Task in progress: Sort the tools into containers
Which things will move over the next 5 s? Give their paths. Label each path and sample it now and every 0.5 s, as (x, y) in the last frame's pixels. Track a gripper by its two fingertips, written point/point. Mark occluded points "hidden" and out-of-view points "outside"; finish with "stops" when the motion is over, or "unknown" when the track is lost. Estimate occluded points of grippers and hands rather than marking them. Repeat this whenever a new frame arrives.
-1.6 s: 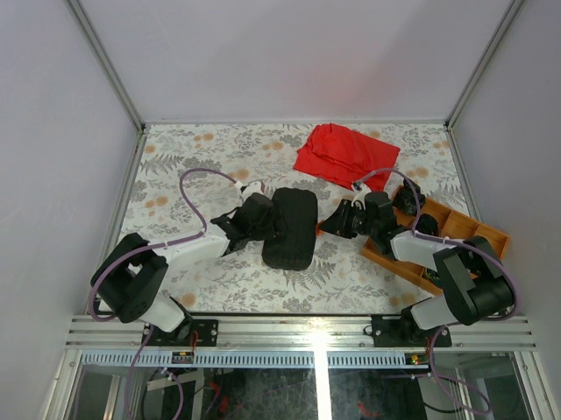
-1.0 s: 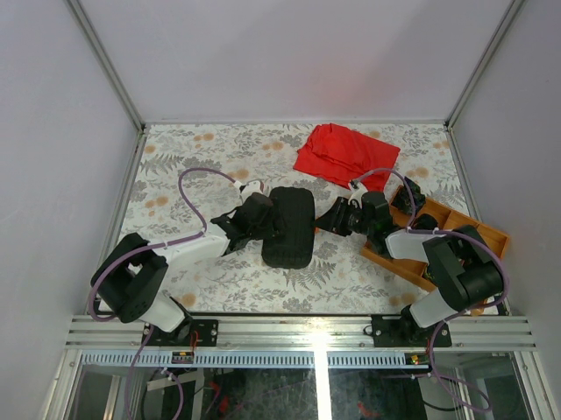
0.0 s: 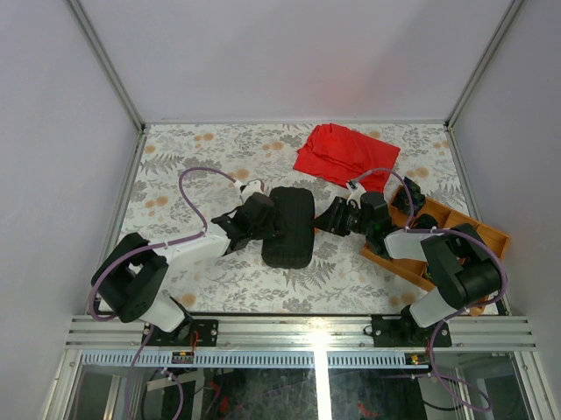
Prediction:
robot's right gripper: (309, 223)/(315, 224) (308, 224)/(316, 225) (311, 225)/(316, 226) (311, 225)/(315, 226) (310, 224)/(315, 225) (310, 224)/(315, 225) (311, 224)/(316, 225) (317, 230)/(321, 230) (319, 233)/(322, 233) (321, 229)/(327, 230) (325, 232)/(332, 233)

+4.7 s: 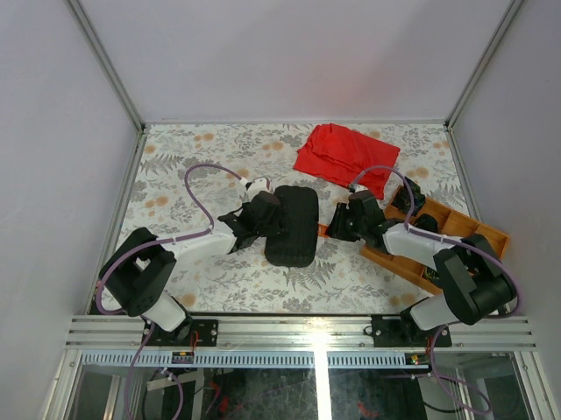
robot's right gripper: (327, 232)/(333, 233) (324, 228)/(329, 230) (325, 228)/(327, 229) (326, 229)/(327, 229) (327, 228)/(328, 228) (325, 225)/(326, 225) stops

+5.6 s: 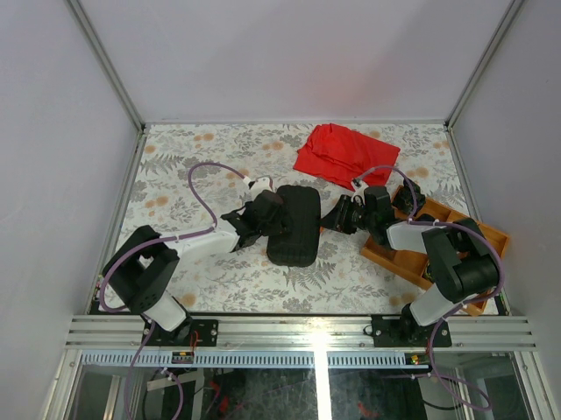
robot's right gripper: (319, 223)/(323, 224) (320, 224)/(325, 226) (320, 225)/(327, 228) (321, 225)/(323, 226) (326, 224)/(328, 225) (327, 224)/(329, 224) (325, 221)/(332, 223) (326, 221)/(331, 223) (326, 221)/(334, 224) (326, 223)/(333, 227) (327, 225)/(334, 230)

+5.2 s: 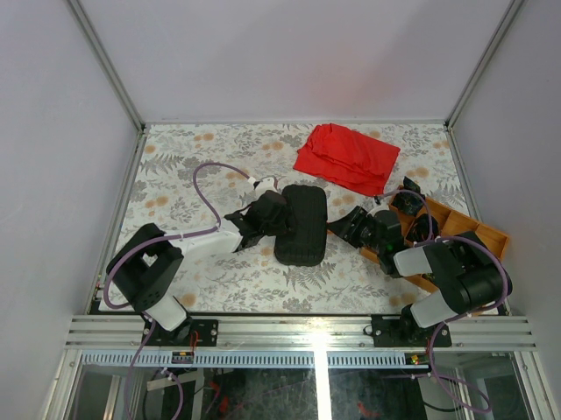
robot's left gripper: (278, 226)/(295, 223) (278, 226)/(295, 223) (278, 226)/(296, 224) (281, 228)/(299, 225) (281, 228)/(299, 225) (282, 228)/(299, 225) (282, 228)/(299, 225) (282, 228)/(299, 225) (282, 228)/(299, 225) (253, 226)/(281, 222) (195, 203)/(224, 195)
robot's right gripper: (327, 225)/(334, 230) (329, 227)/(332, 229) (336, 225)/(337, 226) (336, 225)/(337, 225) (325, 219)/(331, 220) (325, 219)/(329, 220) (342, 219)/(343, 219) (334, 224)/(334, 224) (331, 229)/(331, 229) (350, 193)/(371, 195) (384, 199)/(414, 200)

